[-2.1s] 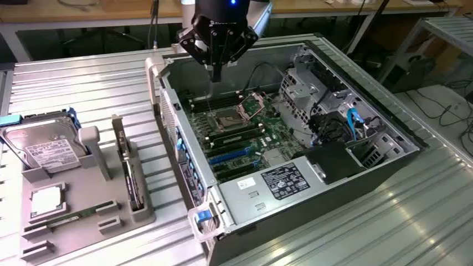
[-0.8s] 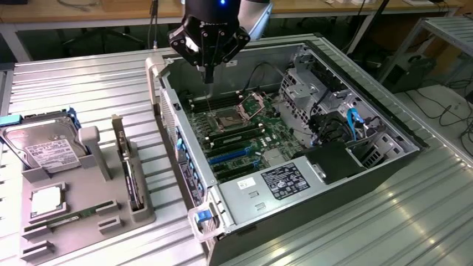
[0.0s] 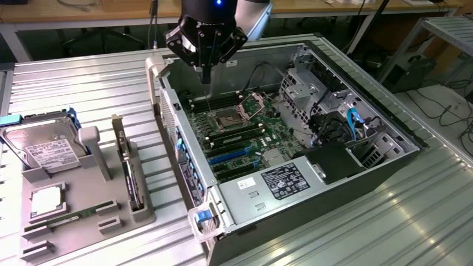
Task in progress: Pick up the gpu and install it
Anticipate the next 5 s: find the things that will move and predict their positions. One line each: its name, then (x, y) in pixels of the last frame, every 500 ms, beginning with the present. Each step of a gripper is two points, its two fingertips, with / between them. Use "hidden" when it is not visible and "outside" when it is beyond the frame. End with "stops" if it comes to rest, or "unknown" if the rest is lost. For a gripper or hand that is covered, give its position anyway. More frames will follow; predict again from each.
gripper: (205, 81)/(205, 81) (204, 82)/(204, 82) (202, 82)/(202, 82) (201, 82)/(200, 82) (199, 82)/(199, 82) (198, 83)/(198, 83) (196, 83)/(196, 83) (194, 83)/(194, 83) (192, 84)/(192, 84) (190, 84)/(189, 84) (188, 85)/(187, 85)

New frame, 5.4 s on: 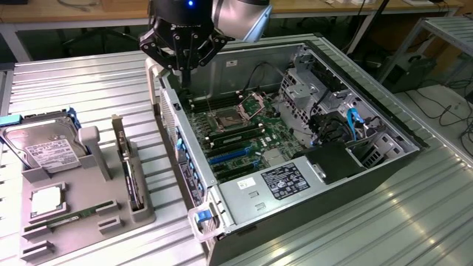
gripper: (186, 85)/(186, 85) (184, 85)/(183, 85) (181, 86)/(181, 86) (179, 86)/(178, 86) (176, 87)/(176, 87) (173, 87)/(173, 88) (170, 88)/(170, 88) (168, 89)/(167, 89) (165, 89)/(164, 89) (160, 90)/(160, 90) (157, 91)/(156, 91)

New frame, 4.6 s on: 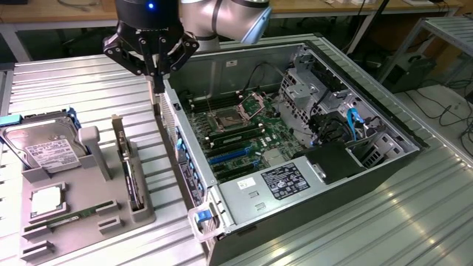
gripper: (160, 90)/(159, 90) (156, 91)/(156, 91) (153, 92)/(152, 92) (149, 93)/(149, 93) (147, 93)/(146, 93) (144, 94)/(143, 94) (141, 95)/(140, 95) (137, 95)/(137, 95) (134, 96)/(134, 96) (130, 97)/(130, 97) (126, 98)/(126, 98)

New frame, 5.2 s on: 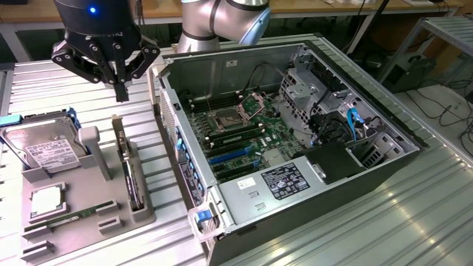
gripper: (124, 98)/(124, 98) (121, 99)/(120, 99) (117, 100)/(117, 100) (113, 101)/(113, 101) (110, 102)/(109, 102) (106, 102)/(106, 102) (103, 103)/(102, 103) (98, 104)/(98, 104) (95, 106)/(95, 106) (95, 108)/(95, 108) (95, 110)/(95, 110)

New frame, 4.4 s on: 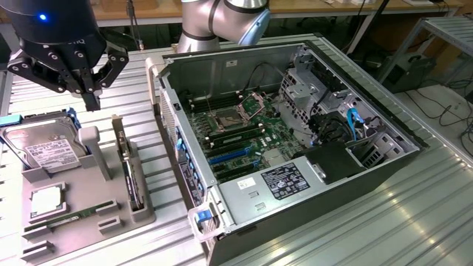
gripper: (95, 107)/(95, 107) (95, 110)/(95, 110) (94, 111)/(94, 111) (94, 111)/(94, 111) (94, 111)/(94, 111) (95, 111)/(93, 111) (104, 110)/(84, 112) (112, 107)/(74, 112) (115, 106)/(73, 113) (116, 110)/(74, 117) (116, 110)/(74, 118)

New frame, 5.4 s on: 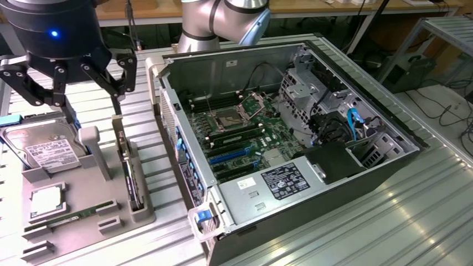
gripper: (117, 112)/(75, 120) (117, 114)/(76, 121) (118, 115)/(77, 122) (118, 116)/(77, 123) (118, 117)/(78, 125) (119, 118)/(79, 126) (120, 120)/(80, 128) (120, 121)/(81, 129) (121, 123)/(82, 131) stops

